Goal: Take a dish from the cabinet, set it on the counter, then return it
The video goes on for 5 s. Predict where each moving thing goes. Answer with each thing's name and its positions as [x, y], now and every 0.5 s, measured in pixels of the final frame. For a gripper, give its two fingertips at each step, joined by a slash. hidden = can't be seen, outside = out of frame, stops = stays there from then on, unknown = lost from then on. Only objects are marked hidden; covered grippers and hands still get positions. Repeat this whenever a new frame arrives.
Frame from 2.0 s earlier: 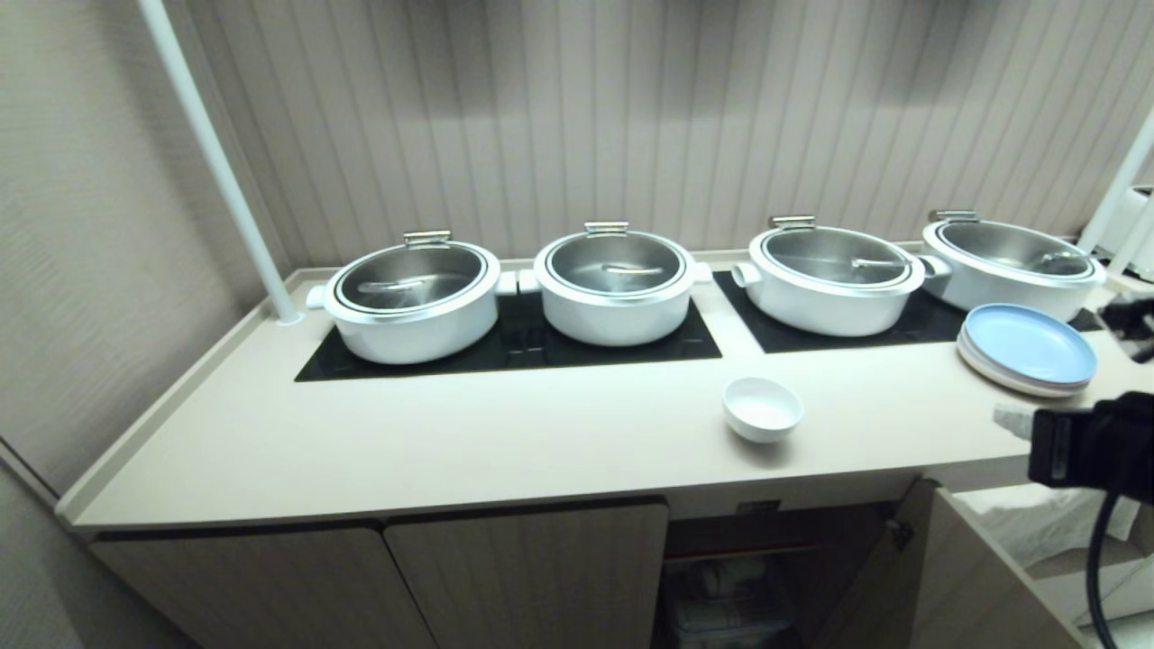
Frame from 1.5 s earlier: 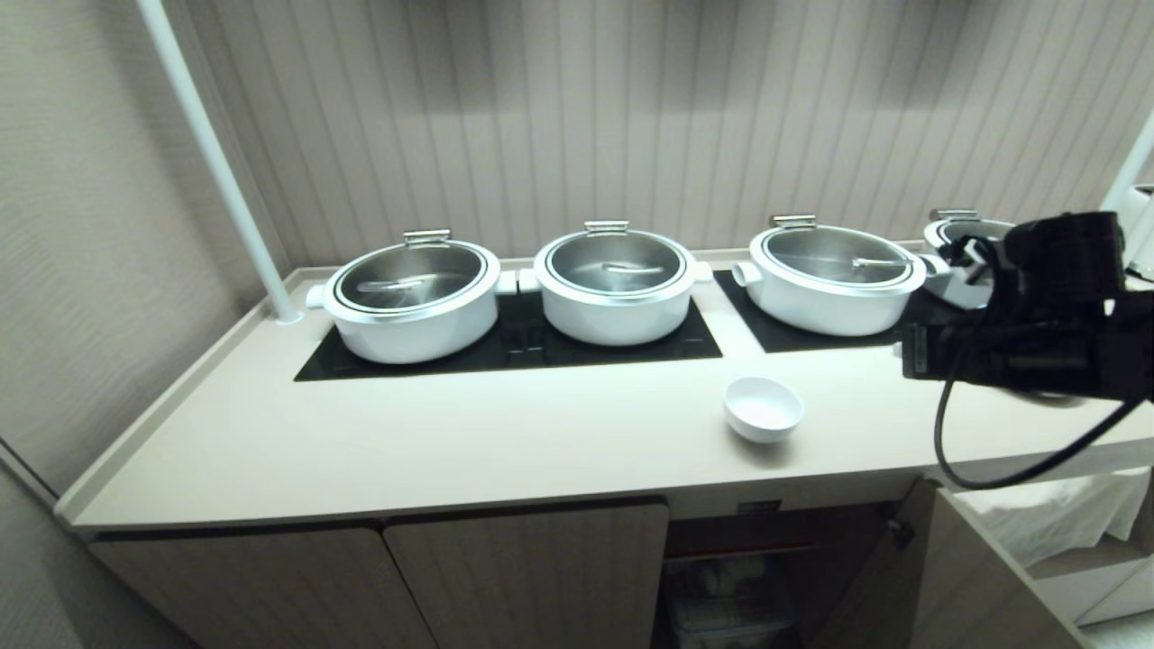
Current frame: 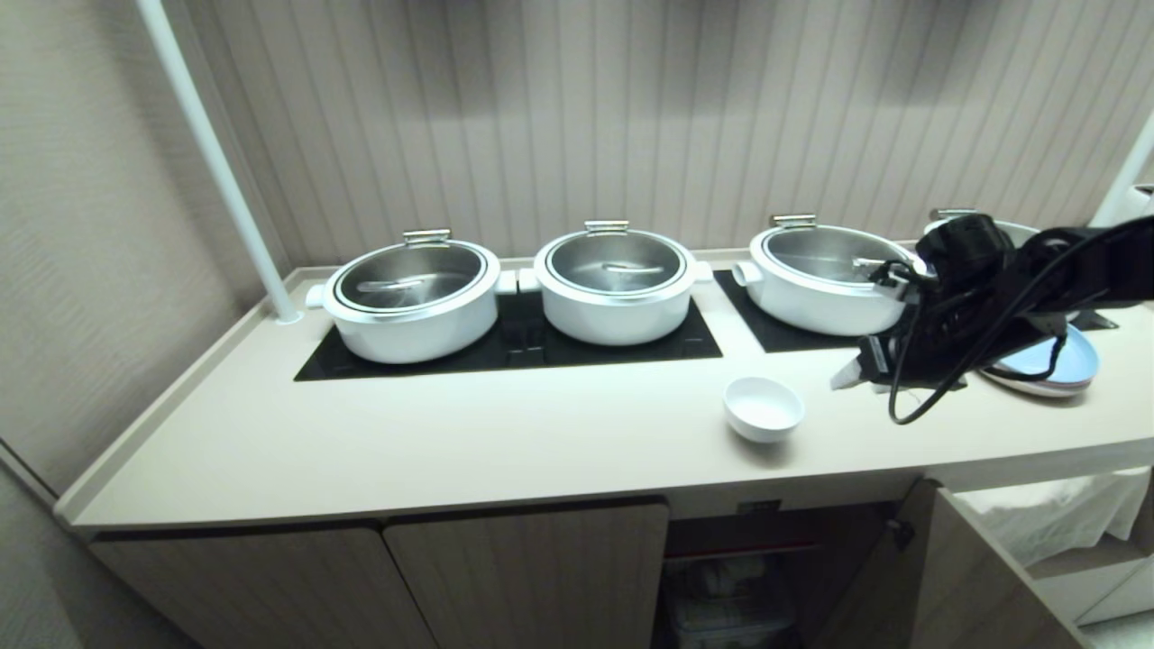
robot's right gripper: [836, 388]/[880, 390] [819, 391]/[876, 390] [800, 394]/[860, 392] [773, 397]/[831, 392] [765, 405]/[823, 399] [762, 415]/[820, 409] [760, 419]/[817, 413] [760, 420]/[817, 414] [767, 420]/[808, 416] [783, 412]/[787, 412] [783, 412]/[787, 411]

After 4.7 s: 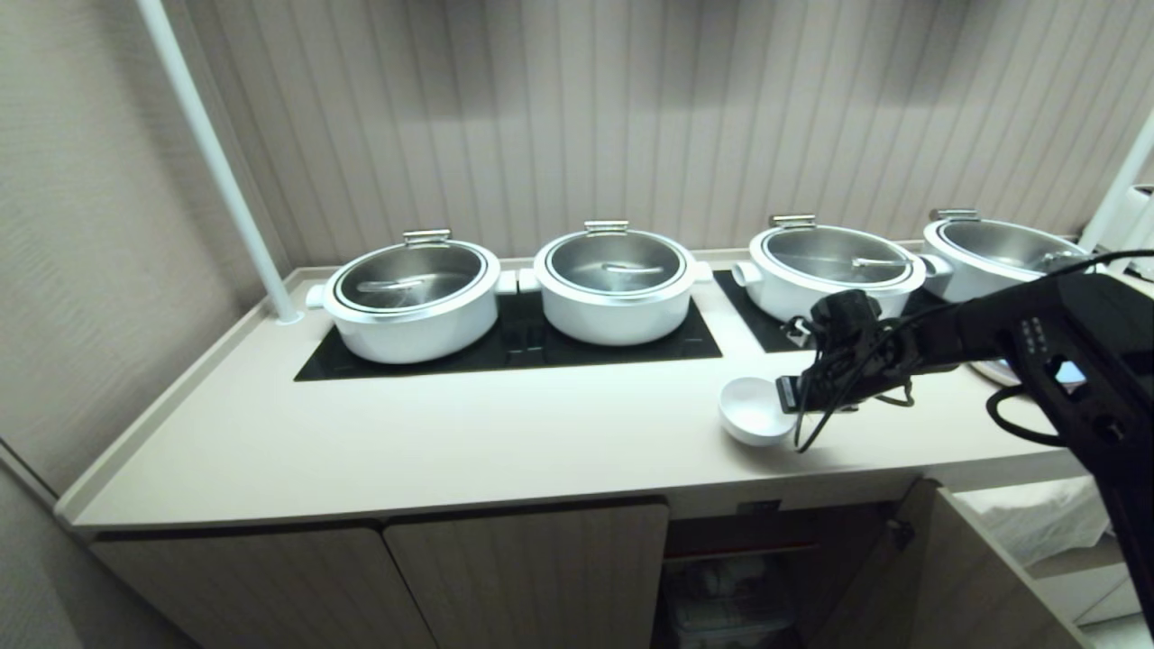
small white bowl: [759, 411] [759, 411] [760, 408] [761, 399] [762, 387] [766, 380] [788, 391] [834, 428] [865, 484] [892, 544] [918, 603]
robot's right gripper: [783, 412]/[787, 411] [784, 411]/[788, 411] [784, 407]/[788, 407] [785, 397]/[789, 397] [786, 391]/[791, 392] [791, 383]/[796, 384] [815, 400]/[820, 401] [861, 429]/[867, 430] [918, 485]/[924, 487] [953, 551]/[960, 553] [946, 600]/[952, 600]

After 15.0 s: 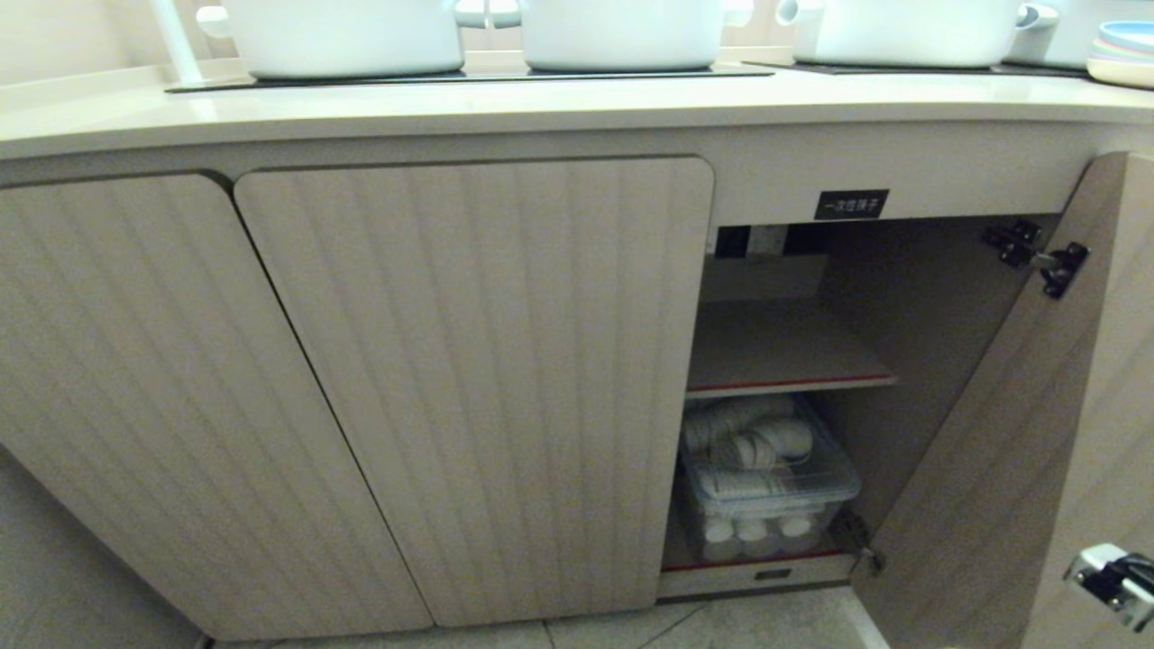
small white bowl: [950, 647] [950, 647] [955, 647] [957, 647] [952, 643] [923, 606] [881, 549] [843, 494] [826, 458] [816, 436] [813, 416]
robot's right gripper: outside outside outside outside outside [958, 610]/[965, 609] [907, 552]/[913, 553] [871, 492]/[877, 494] [855, 465]/[861, 467] [845, 438]/[850, 439] [844, 428]/[850, 430]

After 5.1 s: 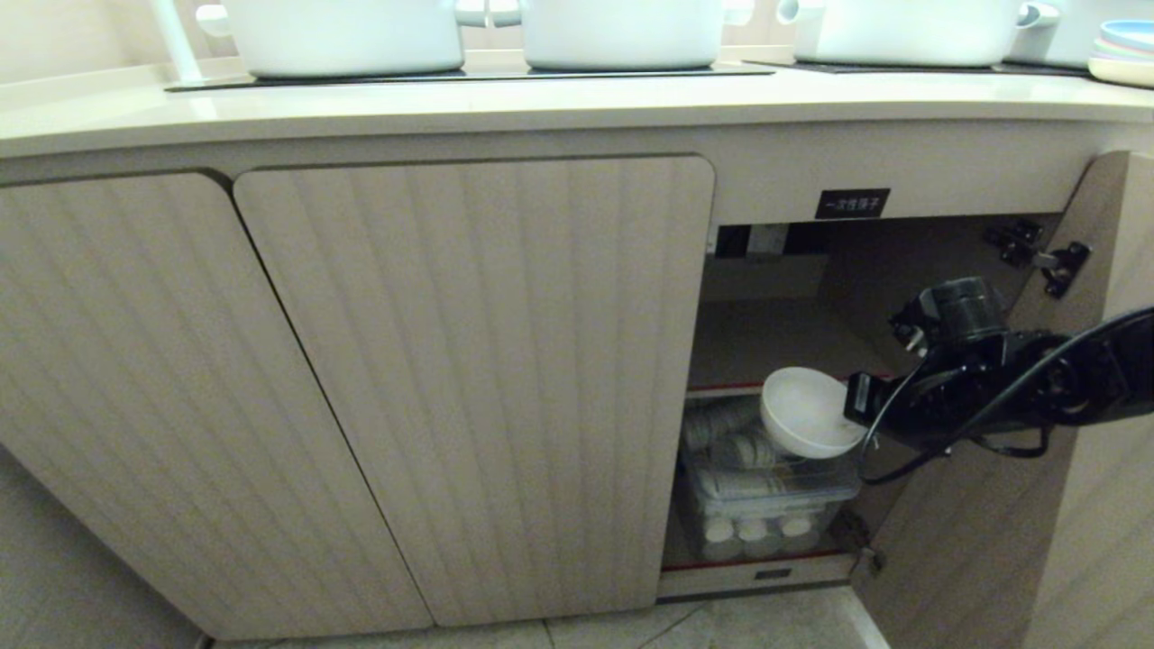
small white bowl: [813, 413] [801, 396] [794, 379] [788, 363] [784, 354] [781, 351] stops
robot's right gripper: [844, 424]/[849, 426] [832, 407]/[837, 409] [824, 384]/[829, 386] [817, 369]/[821, 372] [817, 362]/[822, 365] [813, 362]/[817, 364] stops

